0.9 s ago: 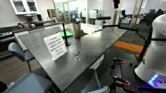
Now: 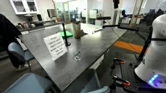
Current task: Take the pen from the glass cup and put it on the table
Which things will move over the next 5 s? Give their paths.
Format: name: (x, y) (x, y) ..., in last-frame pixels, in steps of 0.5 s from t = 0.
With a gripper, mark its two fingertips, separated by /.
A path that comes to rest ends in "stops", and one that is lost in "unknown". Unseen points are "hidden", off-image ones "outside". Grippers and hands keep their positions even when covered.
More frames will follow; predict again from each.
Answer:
gripper: (115, 9)/(116, 5) (110, 11)/(109, 8) (102, 15)/(100, 13) (96, 22)/(92, 22) (87, 31)/(83, 33) (84, 38)/(80, 41) (83, 40)/(79, 43) (82, 42)/(79, 45) (81, 47)/(79, 49) (78, 51)/(76, 53) (78, 53)/(76, 55)

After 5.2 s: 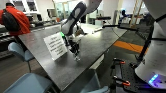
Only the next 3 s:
green pen: (78, 54) (77, 54) (77, 51) (78, 45) (83, 41) (85, 45) (90, 50)
gripper: (78, 53)/(76, 55) (79, 54)/(78, 55) (77, 53)/(77, 53) (78, 46)/(78, 47) (83, 41)/(83, 42) (87, 46)/(87, 46) (90, 48)/(88, 49)

